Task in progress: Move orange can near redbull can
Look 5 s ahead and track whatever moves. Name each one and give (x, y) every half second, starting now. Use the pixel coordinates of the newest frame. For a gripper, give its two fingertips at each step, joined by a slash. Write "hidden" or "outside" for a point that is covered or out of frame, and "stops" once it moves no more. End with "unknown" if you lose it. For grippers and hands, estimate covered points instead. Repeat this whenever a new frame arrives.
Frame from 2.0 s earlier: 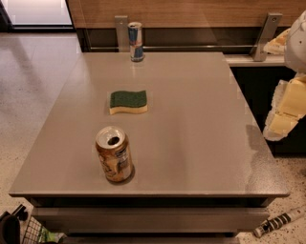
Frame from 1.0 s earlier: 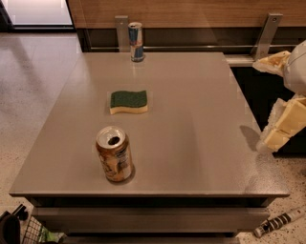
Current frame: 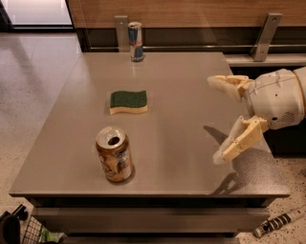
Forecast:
orange can: (114, 154) (114, 154) (114, 154) (114, 154) (114, 154) (114, 154) (114, 154) (112, 158) (109, 160) (107, 161) (107, 163)
robot gripper: (209, 80)/(217, 160) (192, 83)/(195, 162) (187, 87)/(189, 166) (170, 99)/(168, 181) (157, 108)/(153, 192) (145, 114)/(141, 199) (132, 118)/(128, 204) (118, 133)/(110, 183) (111, 140)/(103, 177) (109, 141)/(101, 177) (109, 142)/(101, 179)

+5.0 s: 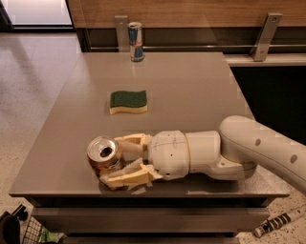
orange can: (107, 163) (120, 131) (138, 93) (155, 69) (164, 53) (169, 43) (169, 38) (165, 44) (161, 50) stops
robot gripper: (109, 142)/(101, 179) (122, 114)/(114, 144) (139, 81)/(131, 102) (155, 59)/(148, 75) (164, 45)/(157, 58) (170, 36)/(161, 47) (171, 31)/(161, 42) (167, 38)/(157, 47) (163, 45)/(153, 52) (162, 45)/(151, 53) (162, 46)/(150, 54)

